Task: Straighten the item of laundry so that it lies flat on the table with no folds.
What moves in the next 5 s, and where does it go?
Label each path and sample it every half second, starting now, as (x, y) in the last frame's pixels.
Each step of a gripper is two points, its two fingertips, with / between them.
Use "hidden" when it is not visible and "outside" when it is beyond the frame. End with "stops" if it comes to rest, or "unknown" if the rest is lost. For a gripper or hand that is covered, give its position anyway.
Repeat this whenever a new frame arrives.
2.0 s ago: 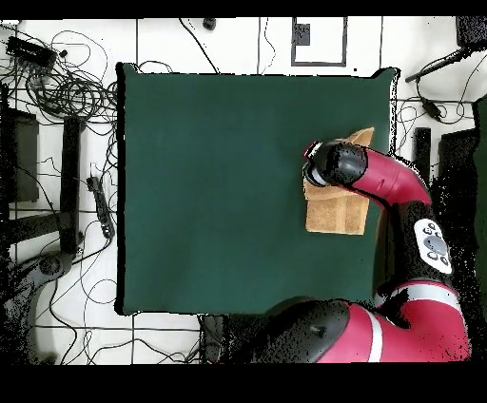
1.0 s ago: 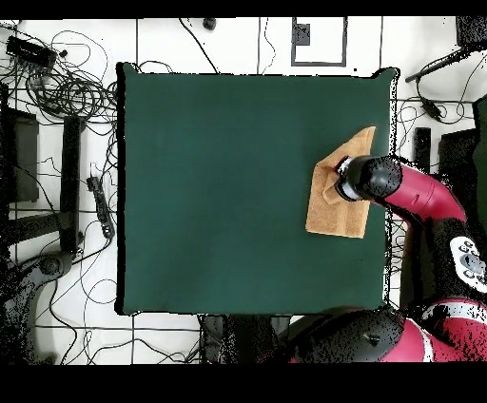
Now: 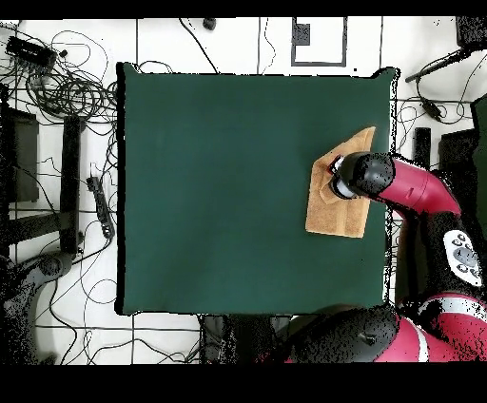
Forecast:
orange towel: (340, 188) (339, 188) (339, 189) (339, 190) (339, 190) (339, 190) (339, 190) (339, 192) (341, 196) (343, 205) (343, 211)
gripper: (343, 174)/(343, 174) (338, 171)/(338, 171) (322, 166)/(322, 166) (316, 165)/(316, 165) (315, 166)/(315, 166) (315, 167)/(315, 167) (314, 167)/(314, 167) (313, 168)/(313, 168) (310, 191)/(310, 191) (327, 228)/(327, 228) (329, 245)/(329, 245)

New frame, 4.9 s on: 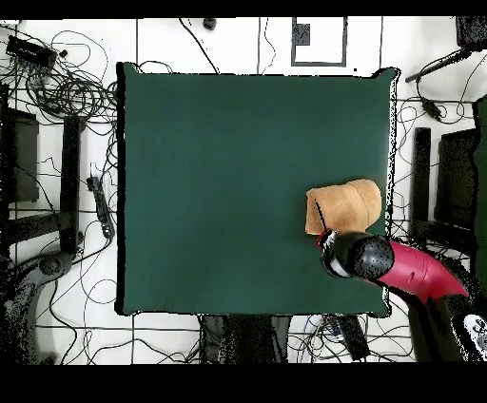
orange towel: (343, 211) (342, 211) (344, 208) (344, 208) (344, 208) (345, 206) (349, 195) (357, 164) (365, 149) (378, 161) (390, 189)
gripper: (331, 245)/(331, 245) (325, 243)/(325, 243) (330, 237)/(330, 237) (331, 233)/(331, 233) (331, 232)/(331, 232) (332, 230)/(332, 230) (335, 219)/(335, 219) (345, 186)/(345, 186) (351, 167)/(351, 167) (379, 178)/(379, 178) (400, 226)/(400, 226)

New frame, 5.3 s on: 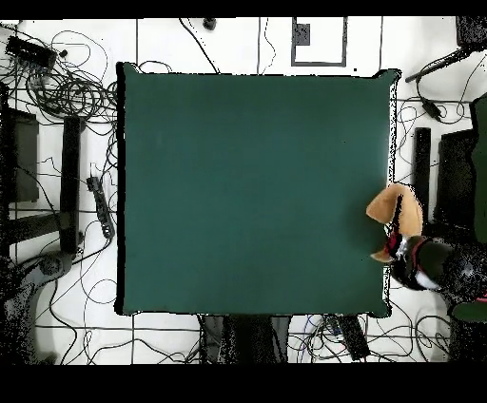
orange towel: (396, 221) (383, 230) (367, 228) (348, 227) (329, 226) (303, 226) (285, 227) (287, 227) stops
gripper: (395, 245)/(395, 245) (356, 247)/(356, 247) (320, 239)/(320, 239) (294, 238)/(294, 238) (275, 238)/(275, 238) (247, 244)/(247, 244) (228, 246)/(228, 246) (233, 243)/(233, 243) (249, 239)/(249, 239) (264, 238)/(264, 238) (267, 238)/(267, 238)

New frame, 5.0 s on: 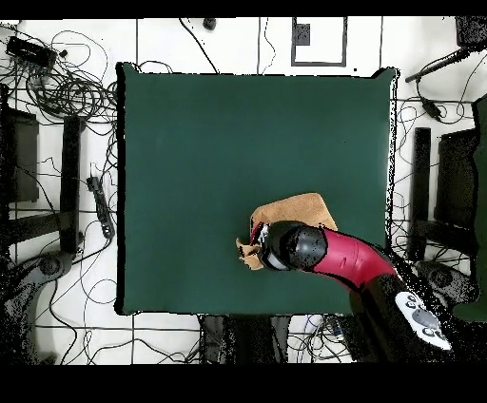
orange towel: (290, 227) (291, 227) (292, 227) (296, 226) (302, 226) (308, 226) (307, 229) (305, 234) (309, 233) (307, 225) (304, 222)
gripper: (267, 238)/(267, 238) (271, 237)/(271, 237) (276, 235)/(276, 235) (278, 234)/(278, 234) (291, 232)/(291, 232) (301, 230)/(301, 230) (307, 229)/(307, 229) (316, 258)/(316, 258) (337, 252)/(337, 252) (339, 245)/(339, 245) (339, 243)/(339, 243)

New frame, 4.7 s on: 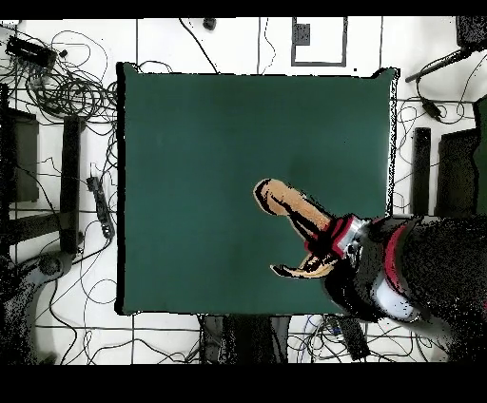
orange towel: (300, 227) (307, 218) (309, 210) (301, 224) (317, 215) (336, 191) (340, 179) (341, 175) (347, 175) (353, 190) (360, 201)
gripper: (339, 244)/(339, 244) (342, 240)/(342, 240) (343, 231)/(343, 231) (332, 244)/(332, 244) (348, 238)/(348, 238) (374, 199)/(374, 199) (374, 183)/(374, 183) (377, 182)/(377, 182) (384, 181)/(384, 181) (394, 199)/(394, 199) (405, 220)/(405, 220)

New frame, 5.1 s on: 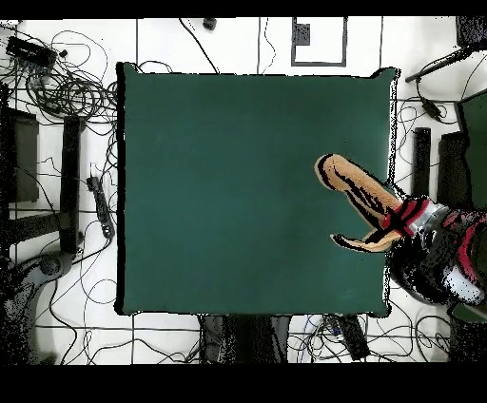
orange towel: (361, 202) (364, 215) (406, 239) (411, 245) (393, 237) (332, 223) (291, 214) (279, 218) (277, 224) (273, 224) (268, 224)
gripper: (404, 222)/(404, 222) (410, 234)/(410, 234) (448, 260)/(448, 260) (462, 270)/(462, 270) (443, 263)/(443, 263) (376, 243)/(376, 243) (315, 227)/(315, 227) (295, 235)/(295, 235) (296, 240)/(296, 240) (286, 239)/(286, 239) (274, 239)/(274, 239)

